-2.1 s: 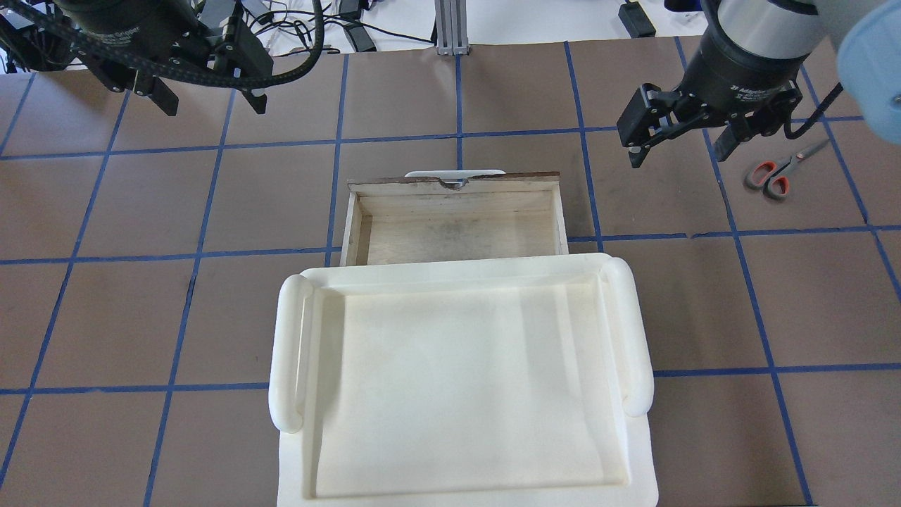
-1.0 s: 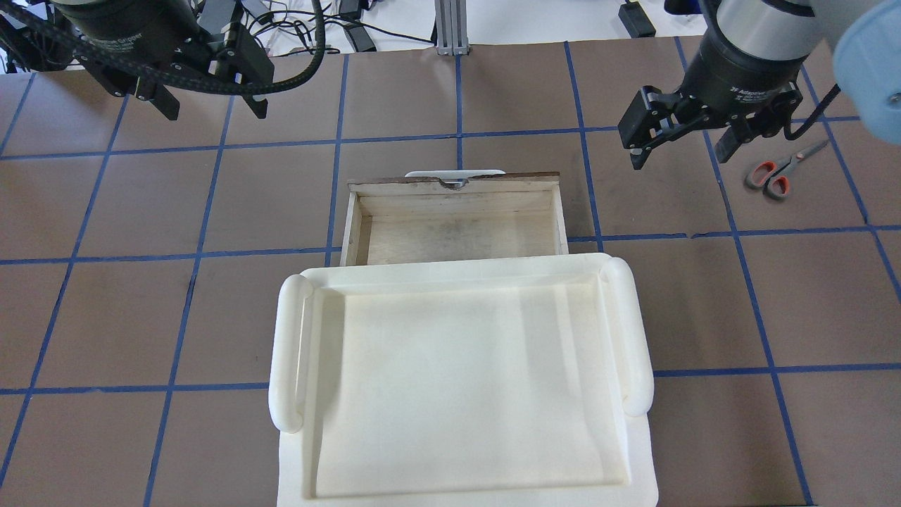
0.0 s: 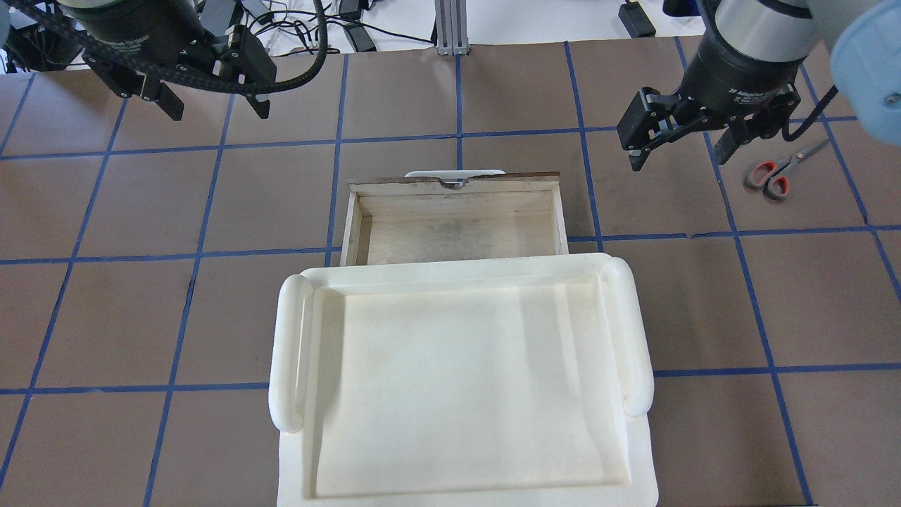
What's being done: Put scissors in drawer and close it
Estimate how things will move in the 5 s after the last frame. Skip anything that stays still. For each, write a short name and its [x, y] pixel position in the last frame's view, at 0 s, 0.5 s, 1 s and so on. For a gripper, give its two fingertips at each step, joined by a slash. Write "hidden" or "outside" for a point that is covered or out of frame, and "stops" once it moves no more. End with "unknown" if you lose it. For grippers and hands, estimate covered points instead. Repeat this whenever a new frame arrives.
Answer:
robot's left gripper: [185, 115]/[264, 112] [186, 119]/[264, 117] [188, 121]/[266, 118] [192, 124]/[269, 121] [198, 130]/[275, 125] [199, 133]/[276, 129] [201, 134]/[278, 130] stops
robot's right gripper: [637, 164]/[717, 158] [640, 160]/[720, 153] [645, 158]/[725, 151] [667, 153]/[747, 146] [753, 152]/[824, 131] [774, 154]/[825, 119] [827, 168]/[853, 125] [839, 163]/[849, 115] [858, 164]/[849, 115] [861, 165]/[838, 119] [852, 162]/[820, 122]

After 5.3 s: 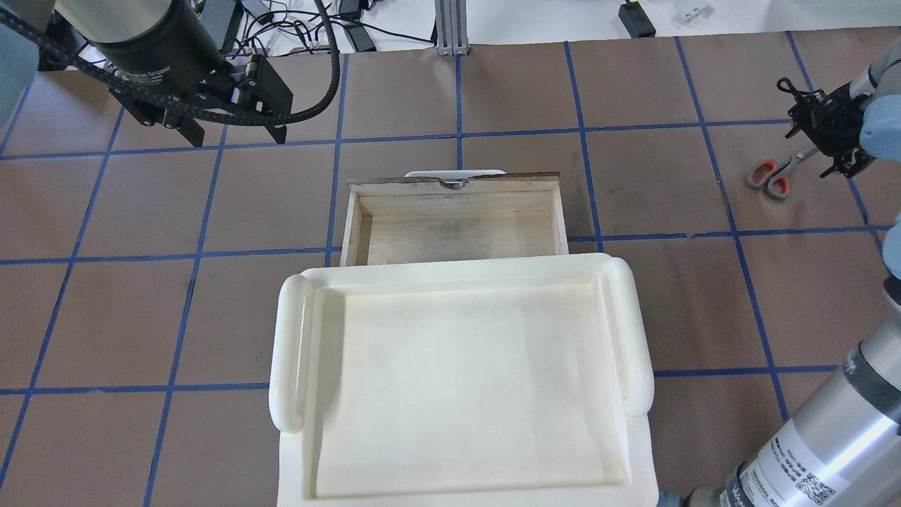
orange and grey scissors: [780, 172] [780, 172] [780, 172] [781, 170] [783, 157] [772, 135] [694, 133] [580, 152] [508, 182] [477, 206] [462, 227]
robot's right gripper: [844, 163]/[812, 125] [831, 171]/[801, 134] [827, 173]/[799, 138] [814, 164]/[802, 149] [819, 152]/[808, 139] [806, 119]/[794, 106] [724, 118]/[713, 103] [600, 150]/[594, 133] [514, 191]/[511, 173] [475, 224]/[475, 206] [462, 242]/[462, 226]

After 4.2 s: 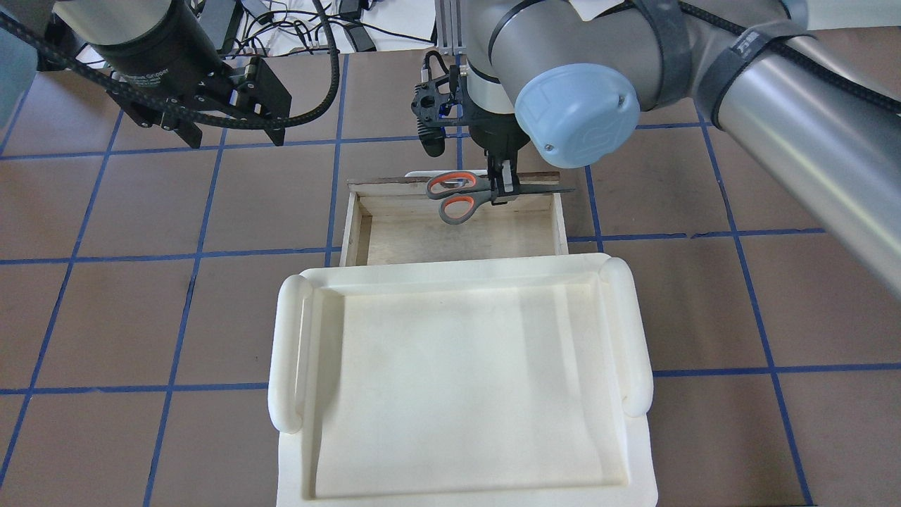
orange and grey scissors: [484, 196] [469, 216] [455, 237] [448, 246] stops
robot's left gripper: [203, 143]/[279, 139] [203, 143]/[279, 139] [203, 144]/[279, 140] [204, 148]/[280, 144] [206, 147]/[281, 144] [209, 149]/[281, 151] [210, 121]/[282, 119] [271, 88]/[335, 87] [336, 101]/[391, 100] [376, 119]/[428, 118] [398, 141]/[447, 144]
robot's right gripper: [497, 205]/[494, 187] [465, 235]/[465, 217] [461, 246]/[462, 230] [455, 248]/[460, 208] [462, 192]/[499, 146] [581, 110]/[643, 85] [660, 94]/[732, 71] [662, 89]/[739, 73] [661, 109]/[741, 99] stops

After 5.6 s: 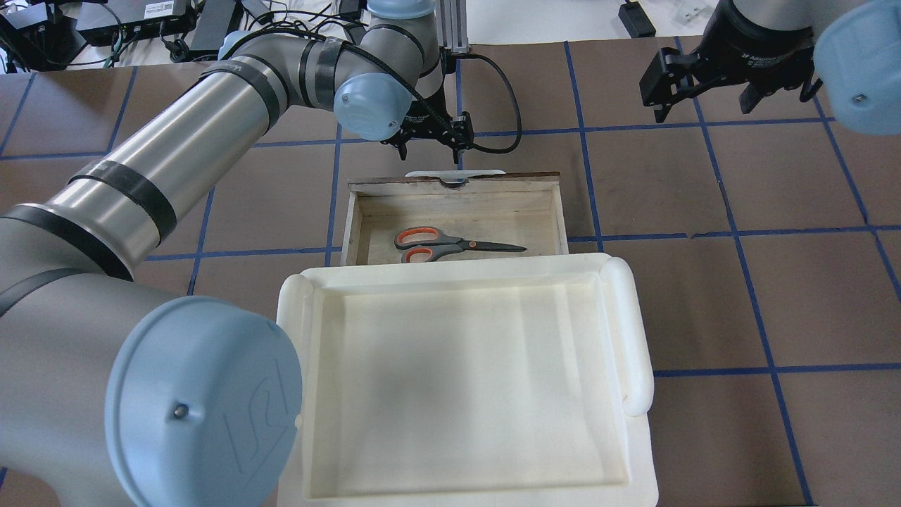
orange and grey scissors: [448, 246] [448, 246] [448, 247] [447, 251] [446, 258] [445, 267] [445, 276] hidden hidden hidden hidden
wooden drawer with white handle: [455, 224] [455, 224] [455, 225] [454, 228] [453, 235] [452, 243] [451, 252] [449, 263] [449, 263] stops
robot's left gripper: [406, 155]/[454, 157] [406, 162]/[455, 164] [404, 163]/[454, 165] [401, 167]/[452, 169] [398, 173]/[450, 175] [391, 183]/[444, 185] [386, 194]/[441, 196] [382, 201]/[437, 203] [378, 210]/[434, 212] [373, 220]/[430, 223] [371, 228]/[428, 231]
robot's right gripper: [663, 113]/[745, 104] [664, 113]/[746, 104] [665, 114]/[747, 105] [665, 115]/[747, 106] [644, 122]/[724, 116] [634, 135]/[712, 131] [635, 137]/[714, 134] stops

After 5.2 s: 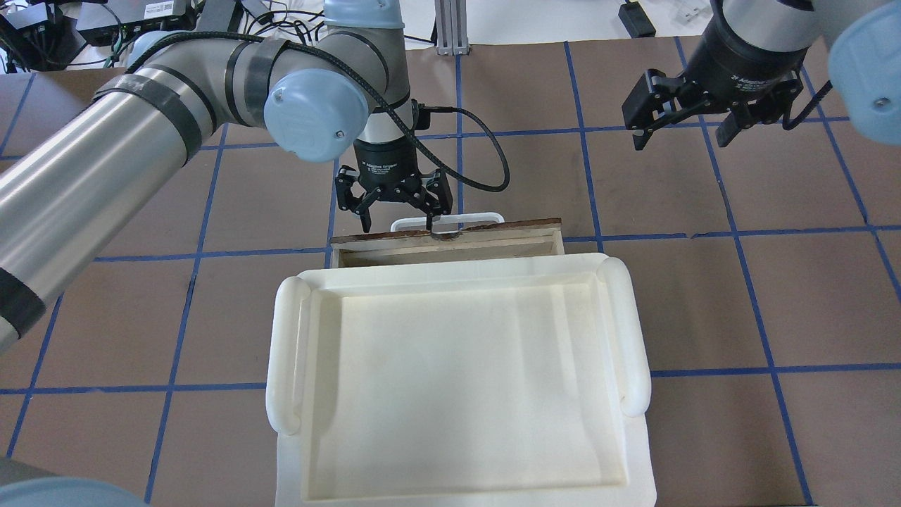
wooden drawer with white handle: [449, 272] [449, 282] [449, 292] [449, 301] [450, 309] [450, 314] hidden hidden hidden hidden hidden
robot's left gripper: [370, 229]/[427, 232] [368, 238]/[426, 241] [363, 249]/[422, 252] [361, 261]/[421, 262] [357, 274]/[417, 274] [353, 281]/[414, 281] [350, 289]/[413, 287] [350, 293]/[413, 290] [347, 281]/[410, 278] [302, 223]/[369, 219] [213, 167]/[284, 157]

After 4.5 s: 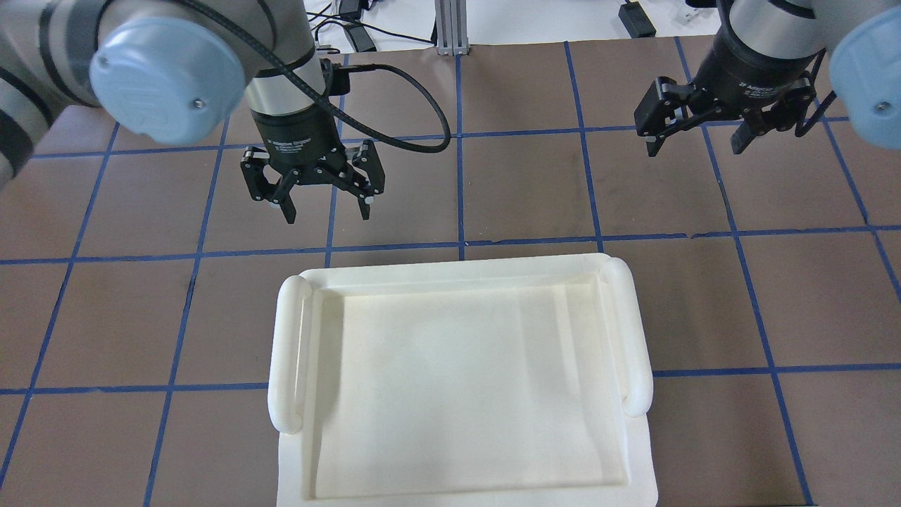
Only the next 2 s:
robot's left gripper: [298, 221]/[366, 217] [211, 166]/[283, 156] [181, 150]/[258, 142] stops

